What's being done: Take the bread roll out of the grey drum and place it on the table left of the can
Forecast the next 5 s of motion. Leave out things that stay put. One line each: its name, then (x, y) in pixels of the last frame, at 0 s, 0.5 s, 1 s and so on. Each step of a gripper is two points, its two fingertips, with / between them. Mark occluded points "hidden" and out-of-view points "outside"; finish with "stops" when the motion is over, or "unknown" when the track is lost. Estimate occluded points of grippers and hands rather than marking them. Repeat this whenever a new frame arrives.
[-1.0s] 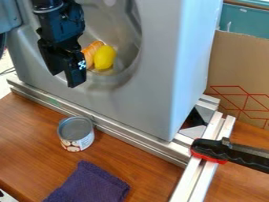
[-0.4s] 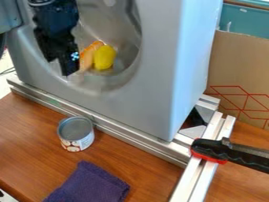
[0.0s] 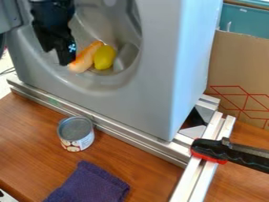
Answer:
bread roll: (85, 57) (85, 57) (85, 57) (85, 57) (84, 57) (75, 57) (46, 68) (17, 101) (1, 123) (5, 131) (10, 134)
black robot gripper: (49, 51)/(68, 63) (56, 50)/(73, 61) (61, 59)/(77, 69) (70, 60)/(86, 68) (70, 60)/(85, 68) (59, 60)/(75, 69) (28, 73)/(46, 84) outside outside (0, 136)/(4, 146) (0, 140)/(11, 150)

